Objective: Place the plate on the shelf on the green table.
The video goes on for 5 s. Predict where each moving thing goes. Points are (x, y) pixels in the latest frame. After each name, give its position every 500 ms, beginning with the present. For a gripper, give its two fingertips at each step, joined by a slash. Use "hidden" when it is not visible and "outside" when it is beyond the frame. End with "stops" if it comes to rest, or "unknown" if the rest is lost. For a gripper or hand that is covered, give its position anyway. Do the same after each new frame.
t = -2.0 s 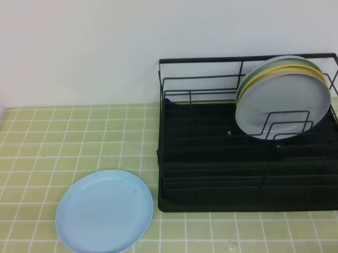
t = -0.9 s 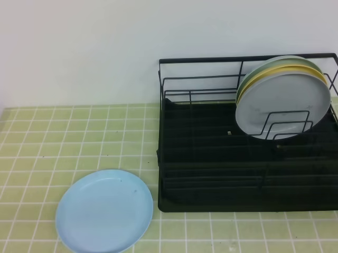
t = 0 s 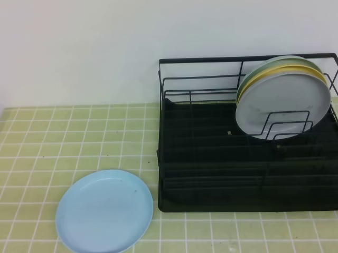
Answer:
light blue plate: (104, 212) (104, 212) (104, 212) (104, 212) (104, 212) (104, 212) (104, 212) (104, 212) (104, 212) (104, 212) (95, 208)
left gripper: outside outside outside (47, 206)/(39, 211) (70, 196)/(58, 209) (81, 198)/(64, 214) (82, 200)/(62, 218) (83, 196)/(61, 217) (83, 187)/(62, 208) (86, 191)/(65, 212) (76, 184)/(59, 197)

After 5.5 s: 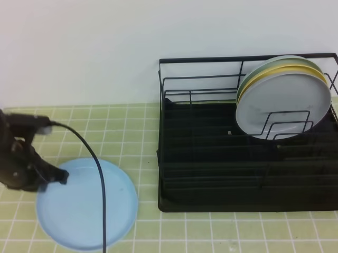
light blue plate: (87, 204) (88, 210) (88, 211) (88, 211) (89, 211) (92, 208) (96, 198) (96, 186) (89, 169) (122, 121) (210, 64)
left gripper: (67, 178)/(53, 182) (53, 157)/(42, 160) (67, 170)/(52, 180) (75, 172)/(57, 183) (79, 183)/(59, 197) (80, 184)/(61, 198) (81, 172)/(62, 183) (80, 157)/(61, 168) (72, 141)/(56, 149) (90, 97)/(78, 103) (146, 40)/(138, 52)

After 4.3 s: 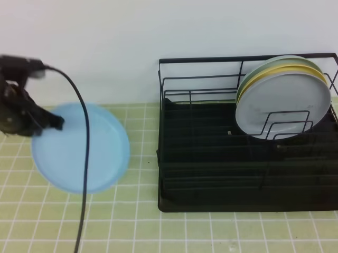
light blue plate: (80, 148) (169, 91) (245, 50) (290, 58) (324, 56) (331, 30) (337, 4) (323, 60) (312, 78) (303, 81) (299, 89)
left gripper: (63, 124)/(50, 128) (119, 67)/(110, 76) (171, 25)/(164, 39) (212, 22)/(203, 41) (247, 22)/(231, 46) (265, 28)/(230, 59) (283, 34)/(230, 73) (124, 67)/(89, 128) outside outside outside
right gripper: outside outside outside outside outside outside outside outside outside (318, 54)/(317, 47) (310, 64)/(309, 57)

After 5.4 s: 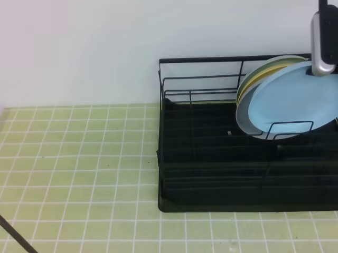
light blue plate: (297, 97) (294, 108) (292, 114) (292, 113) (294, 121) (295, 123) (295, 123) (293, 117) (292, 113) stops
right gripper: (306, 72)/(306, 65) (302, 83)/(302, 77) (298, 92)/(300, 84) (300, 82)/(305, 65) (299, 67)/(305, 53) (304, 85)/(307, 61) (307, 111)/(307, 86) (303, 100)/(307, 80) (293, 92)/(299, 73) (294, 87)/(300, 68) (299, 78)/(306, 59)

